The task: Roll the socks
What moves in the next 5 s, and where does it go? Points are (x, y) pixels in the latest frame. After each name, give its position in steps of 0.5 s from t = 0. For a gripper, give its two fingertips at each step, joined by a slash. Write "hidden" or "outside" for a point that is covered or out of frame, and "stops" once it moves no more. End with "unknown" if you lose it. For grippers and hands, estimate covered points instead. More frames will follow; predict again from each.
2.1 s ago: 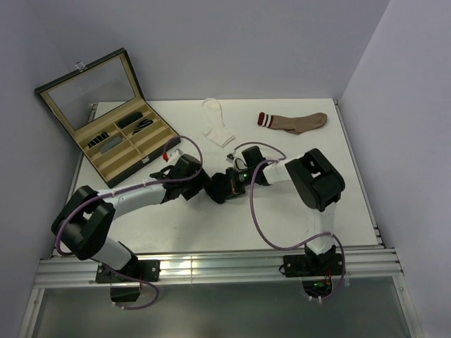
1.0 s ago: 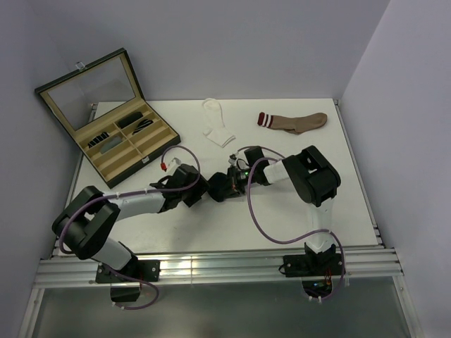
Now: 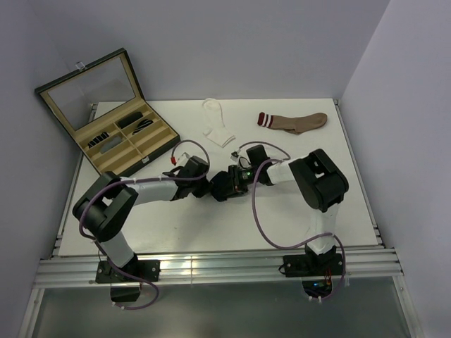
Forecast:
robot's left gripper: (212, 188)/(212, 188) (212, 188)/(213, 188) (213, 190)/(213, 190) (213, 190)/(213, 190) (214, 189)/(215, 189) (214, 189)/(215, 189) (215, 189)/(215, 189) (214, 189)/(215, 189) (202, 194)/(214, 186) (199, 192)/(212, 182) (205, 191)/(217, 182)
robot's right gripper: (219, 195)/(221, 196) (219, 188)/(226, 184) (211, 197)/(221, 189) (210, 196)/(219, 188) (213, 199)/(221, 192) (216, 203)/(225, 195) (214, 198)/(220, 193) (218, 196)/(218, 196) (218, 194)/(218, 194) stops

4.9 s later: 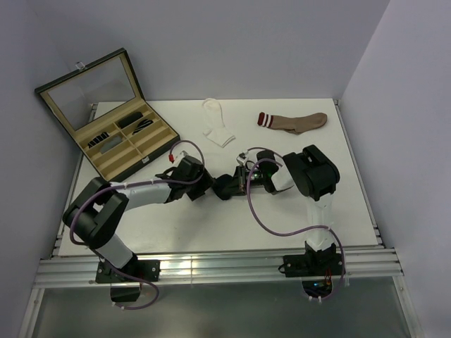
robot's left gripper: (204, 192)/(216, 183) (211, 186)/(220, 180) (215, 185)/(217, 184) (214, 186)/(215, 185) (213, 186)/(215, 185) (213, 186)/(214, 185) (207, 187)/(215, 182) (198, 193)/(212, 181) (203, 192)/(217, 181) (211, 190)/(220, 183) (218, 187)/(218, 187)
robot's right gripper: (221, 193)/(221, 193) (222, 193)/(222, 193) (226, 190)/(228, 192) (224, 187)/(231, 184) (215, 199)/(223, 193) (218, 199)/(223, 195) (221, 195)/(221, 195) (223, 197)/(223, 197) (226, 197)/(226, 197) (226, 196)/(226, 196) (227, 194)/(229, 195)

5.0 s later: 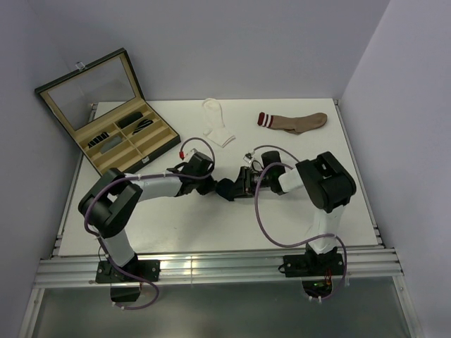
robot's left gripper: (218, 187)/(218, 187) (216, 187)/(216, 187) (216, 187)/(216, 187) (213, 187)/(216, 185) (203, 191)/(217, 182) (201, 192)/(215, 182) (206, 192)/(217, 185) (215, 188)/(215, 187) stops
robot's right gripper: (227, 194)/(229, 195) (222, 190)/(230, 186) (219, 201)/(227, 194) (223, 195)/(223, 195) (222, 194)/(222, 194) (222, 196)/(222, 196) (223, 196)/(223, 196) (224, 194)/(227, 195) (224, 193)/(231, 190) (218, 199)/(225, 193) (219, 195)/(223, 191)

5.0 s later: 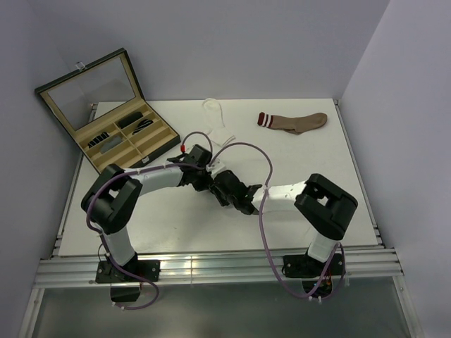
black sock: (219, 191) (218, 191) (216, 194) (217, 195) (216, 194) (216, 194) (208, 190) (175, 170) (141, 150) (124, 146) (120, 148)
robot's left gripper: (213, 187)/(213, 187) (204, 189)/(216, 182) (194, 186)/(208, 177) (204, 196)/(217, 187) (210, 195)/(219, 187) (216, 190)/(217, 190) (210, 188)/(210, 188) (183, 162)/(184, 162) (143, 131)/(143, 131) (124, 137)/(124, 137) (121, 136)/(122, 136)
robot's right gripper: (219, 195)/(223, 191) (220, 195)/(220, 195) (218, 198)/(218, 198) (218, 198)/(218, 198) (217, 195)/(217, 195) (217, 194)/(218, 196) (223, 194)/(231, 198) (250, 167)/(264, 168) (276, 154)/(300, 156) (272, 155)/(296, 157) (270, 150)/(294, 152)

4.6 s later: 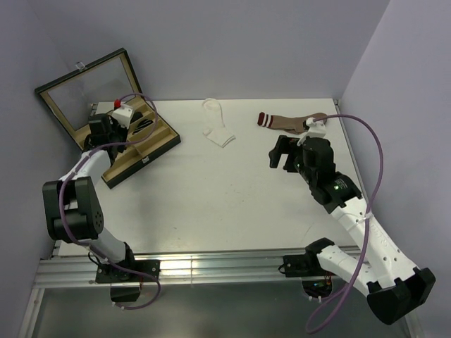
robot's left gripper: (122, 136)/(123, 136) (122, 140)/(122, 140) (125, 146)/(125, 146) (118, 154)/(119, 154) (115, 154)/(119, 156) (113, 152)/(120, 156) (114, 151)/(122, 156) (112, 150)/(122, 155) (110, 140)/(119, 144) (118, 150)/(125, 152) (108, 131)/(118, 132)
robot's right gripper: (271, 152)/(295, 154) (269, 150)/(293, 151) (268, 148)/(292, 148) (266, 149)/(290, 149) (265, 148)/(288, 148) (265, 148)/(288, 148) (264, 148)/(287, 148) (262, 150)/(284, 150) (260, 150)/(280, 150) (256, 153)/(274, 153) (248, 152)/(265, 151)

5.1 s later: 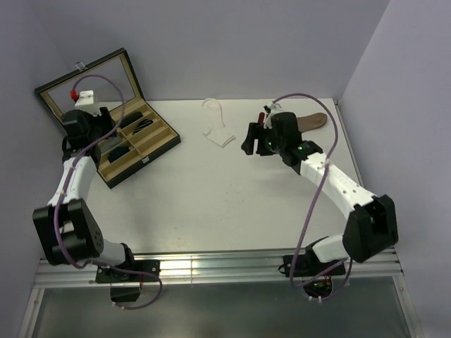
white sock: (217, 124) (217, 124) (218, 125) (224, 150) (230, 176) (234, 174) (241, 173) (241, 172) (238, 170) stops
robot's left gripper: (100, 124)/(114, 122) (107, 147)/(125, 132) (122, 165)/(142, 154) (119, 165)/(140, 154) (121, 166)/(142, 155) (123, 167)/(144, 156) (126, 167)/(146, 156) stops
robot's right gripper: (243, 146)/(259, 146) (220, 134)/(234, 134) (211, 140)/(225, 141) (218, 185)/(234, 184) (213, 159)/(229, 155) (232, 156)/(246, 156) (238, 163)/(253, 163) (234, 189)/(241, 186) (224, 181)/(231, 178) (224, 188)/(231, 181) (226, 192)/(232, 183)

